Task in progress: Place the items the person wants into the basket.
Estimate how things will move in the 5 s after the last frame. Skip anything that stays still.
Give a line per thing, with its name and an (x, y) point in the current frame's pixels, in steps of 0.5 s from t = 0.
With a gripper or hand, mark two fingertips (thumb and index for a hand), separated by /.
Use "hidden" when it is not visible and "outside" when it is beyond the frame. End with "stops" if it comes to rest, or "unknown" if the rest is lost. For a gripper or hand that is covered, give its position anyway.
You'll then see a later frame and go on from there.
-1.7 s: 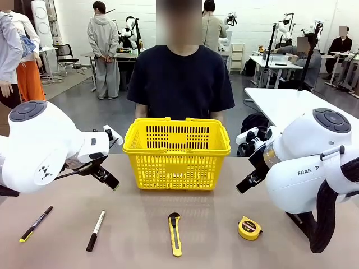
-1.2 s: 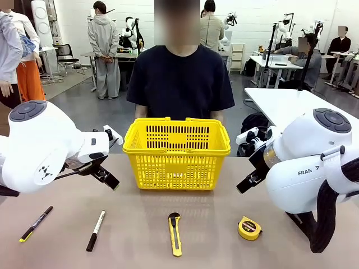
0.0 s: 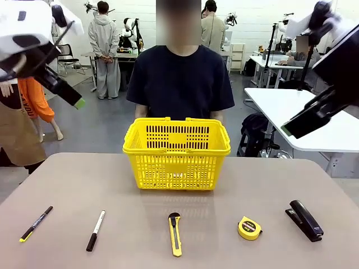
hand on the left: outside outside outside outside outside outside outside (101, 75)/(93, 76) (105, 109)/(97, 119) (107, 144)/(101, 163) (103, 145)/(98, 165)
robot's left gripper: (81, 104)/(57, 85) (81, 105)/(58, 85) (57, 94)/(44, 84) outside outside outside outside outside outside outside outside
robot's right gripper: (321, 103)/(288, 130) (322, 103)/(288, 129) (341, 89)/(328, 93) outside outside outside outside stops

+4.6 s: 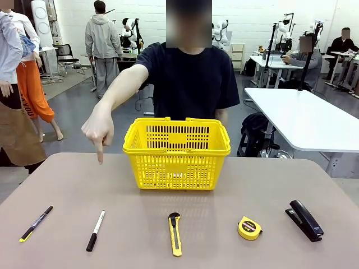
hand on the left: (107, 145)/(101, 164) (102, 146)/(97, 165) (101, 147)/(96, 167) (103, 145)/(99, 165) (103, 139)/(99, 158) (106, 138)/(101, 157) (108, 138)/(103, 157) (114, 130)/(113, 137) outside outside outside
robot's left gripper: outside outside (14, 174)/outside (61, 172)/(33, 160) (86, 183)/(57, 177) (87, 181)/(58, 175) (87, 181)/(58, 175) (95, 192)/(65, 186) (105, 212)/(74, 210) (106, 220)/(76, 219) (111, 231)/(82, 229)

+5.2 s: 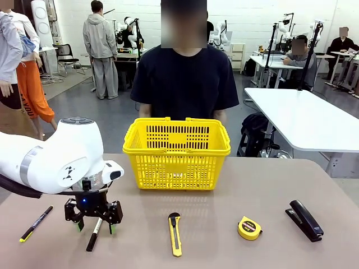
white marker with black cap: (96, 231) (97, 231) (97, 231) (93, 225) (78, 201) (61, 165) (59, 155) (81, 148) (117, 136) (154, 123) (155, 125)
robot's left gripper: (111, 232)/(83, 230) (99, 233)/(98, 233) (101, 231)/(98, 231) (101, 231)/(98, 231) (82, 204)/(79, 203) (62, 156)/(58, 155) (63, 155)/(58, 154) (63, 155)/(58, 154) (112, 131)/(109, 129) (155, 125)/(153, 123) (161, 129)/(160, 127)

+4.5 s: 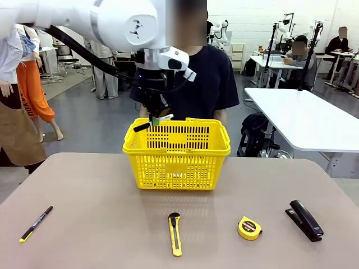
white marker with black cap: (154, 123) (155, 125) (157, 128) (159, 131) (162, 140) (160, 143) (163, 184) stops
robot's left gripper: (155, 125)/(153, 123) (161, 129)/(160, 127) (161, 129)/(160, 127) (161, 135)/(159, 133) (164, 144)/(163, 142) (163, 147)/(160, 143) (165, 149)/(158, 141) (167, 149)/(157, 138) (171, 147)/(161, 135) (148, 137)/(137, 124) (101, 148)/(88, 135)

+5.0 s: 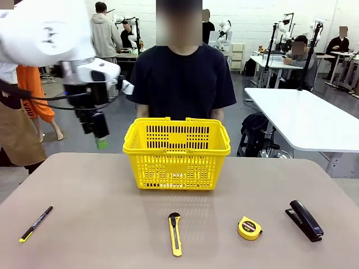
hand on the right: outside outside outside outside outside outside outside outside outside (206, 69)/(198, 64) (195, 108)/(188, 109)
robot's left gripper: (101, 148)/(88, 135) (67, 148)/(51, 135) (65, 149)/(49, 136) (66, 149)/(49, 136) (66, 149)/(49, 136) (29, 140)/(25, 126) outside outside outside stops

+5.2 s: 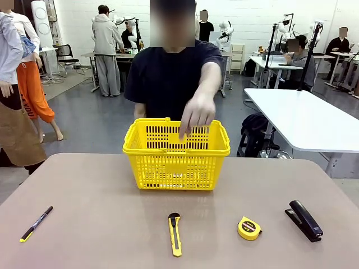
hand on the right: (188, 133)/(181, 140) (183, 149)/(179, 165) (186, 149)/(182, 165) (190, 147)/(185, 164) (192, 145)/(187, 161) (193, 143)/(186, 159) (194, 145)/(188, 161) (196, 145)/(189, 161) (195, 145)/(189, 161) (195, 146)/(189, 161) (200, 132)/(191, 143)
robot's left gripper: outside outside outside outside (74, 140)/(47, 129) (131, 176)/(100, 167) (139, 184)/(108, 178) (140, 183)/(109, 177) (147, 188)/(114, 185) (171, 206)/(137, 205) (182, 227)/(148, 228)

